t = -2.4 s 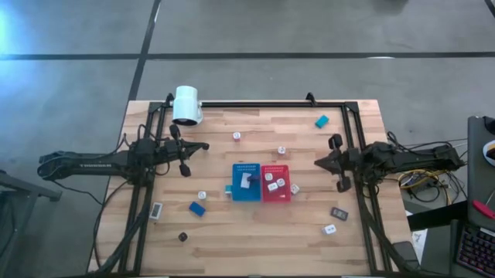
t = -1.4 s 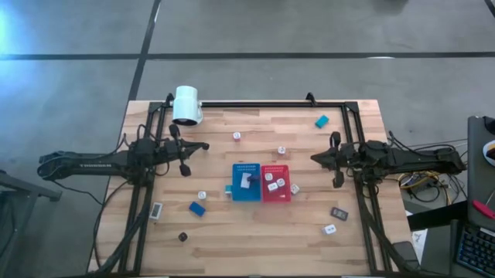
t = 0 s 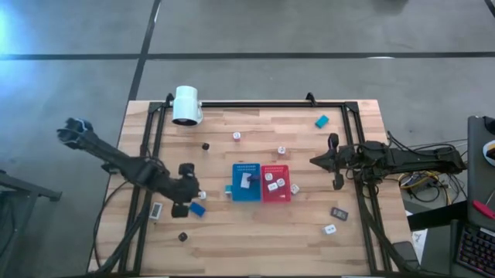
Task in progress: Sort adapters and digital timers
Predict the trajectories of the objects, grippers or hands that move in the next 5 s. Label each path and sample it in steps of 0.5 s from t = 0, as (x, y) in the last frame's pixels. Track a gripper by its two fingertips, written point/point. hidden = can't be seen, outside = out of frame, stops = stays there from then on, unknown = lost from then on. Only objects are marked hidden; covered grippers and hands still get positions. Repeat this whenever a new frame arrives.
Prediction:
blue adapter: (197, 208) (197, 208) (197, 208) (199, 211) (201, 214) (199, 200) (192, 161) (191, 155) (191, 157) stops
robot's left gripper: (201, 191)/(200, 196) (200, 203)/(197, 212) (198, 204)/(193, 213) (197, 203)/(193, 212) (194, 212)/(193, 215) (204, 201)/(203, 204) (198, 156)/(198, 160) (196, 154)/(196, 157) (197, 157)/(197, 160) stops

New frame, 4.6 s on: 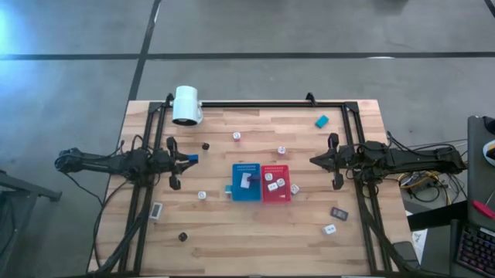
blue adapter: (192, 158) (193, 161) (207, 167) (240, 183) hidden hidden hidden (247, 191) stops
robot's left gripper: (197, 158)/(198, 161) (197, 158)/(198, 161) (204, 164)/(204, 167) (239, 182)/(239, 185) (249, 188)/(248, 191) (249, 188)/(248, 192) (250, 186)/(247, 193) (233, 160)/(232, 167) (203, 147)/(203, 147) (203, 148)/(203, 148) (204, 150)/(204, 151)

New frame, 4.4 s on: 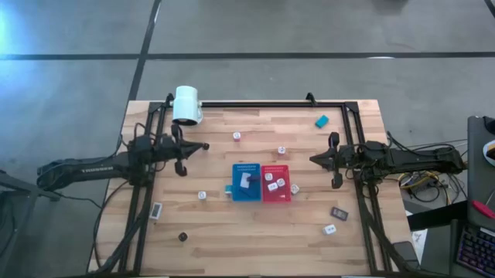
teal and white digital timer: (295, 189) (295, 189) (295, 189) (295, 189) (295, 189) (295, 189) hidden hidden hidden hidden (300, 178)
robot's right gripper: (310, 159)/(310, 159) (310, 159)/(310, 159) (308, 160)/(308, 160) (300, 163)/(300, 163) (298, 173)/(297, 169) (299, 187)/(296, 177) (299, 195)/(294, 184) (295, 198)/(291, 187) (292, 198)/(289, 189) (298, 198)/(295, 190) (297, 183)/(294, 174)

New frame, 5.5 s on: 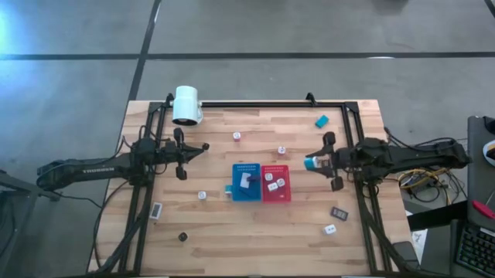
teal and white digital timer: (311, 163) (326, 160) (326, 158) (324, 155) (321, 153) (308, 153) (291, 155) hidden hidden hidden hidden
robot's right gripper: (308, 168)/(306, 159) (323, 165)/(321, 155) (323, 163)/(322, 154) (319, 159)/(319, 150) (317, 158)/(318, 150) (312, 156)/(313, 147) (286, 159)/(288, 151) (274, 170)/(274, 161) (272, 175)/(272, 167) (272, 175)/(272, 164) (272, 170)/(273, 158)

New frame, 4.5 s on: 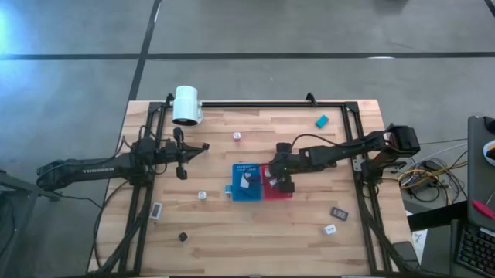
robot's left gripper: (204, 150)/(204, 151) (204, 150)/(204, 151) (204, 150)/(204, 151) (204, 150)/(204, 151) (204, 150)/(204, 151) (204, 150)/(204, 150) (204, 150)/(204, 151) (204, 152)/(204, 152) (199, 160)/(199, 160) (206, 154)/(206, 154) (214, 154)/(214, 155)
robot's right gripper: (272, 175)/(272, 164) (272, 170)/(273, 158) (296, 162)/(296, 155) (309, 158)/(309, 158) (308, 153)/(308, 153) (308, 152)/(308, 152) (308, 152)/(308, 152) (308, 152)/(308, 152) (308, 152)/(308, 152) (308, 152)/(308, 152) (305, 146)/(305, 146)

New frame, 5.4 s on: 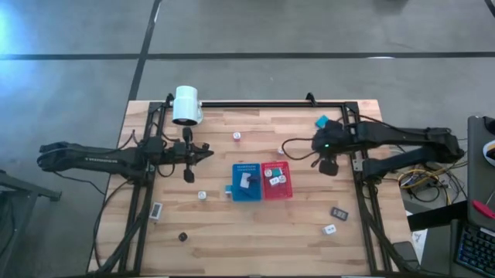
black adapter: hidden hidden hidden hidden hidden hidden hidden (260, 158) (247, 158) (238, 160) (237, 162)
robot's left gripper: (214, 153)/(214, 153) (214, 153)/(214, 153) (214, 153)/(214, 153) (214, 153)/(214, 153) (214, 153)/(214, 153) (214, 153)/(214, 153) (215, 160)/(215, 161) (225, 157)/(226, 168) (237, 153)/(238, 170) (241, 150)/(243, 166) (245, 152)/(245, 165)
robot's right gripper: (319, 152)/(319, 151) (326, 160)/(327, 151) (328, 169)/(328, 159) (329, 170)/(329, 159) (327, 169)/(327, 164) (315, 162)/(315, 157) (287, 157)/(286, 152) (266, 162)/(263, 158) (248, 159)/(245, 155) (240, 162)/(237, 158) (240, 164)/(237, 160)

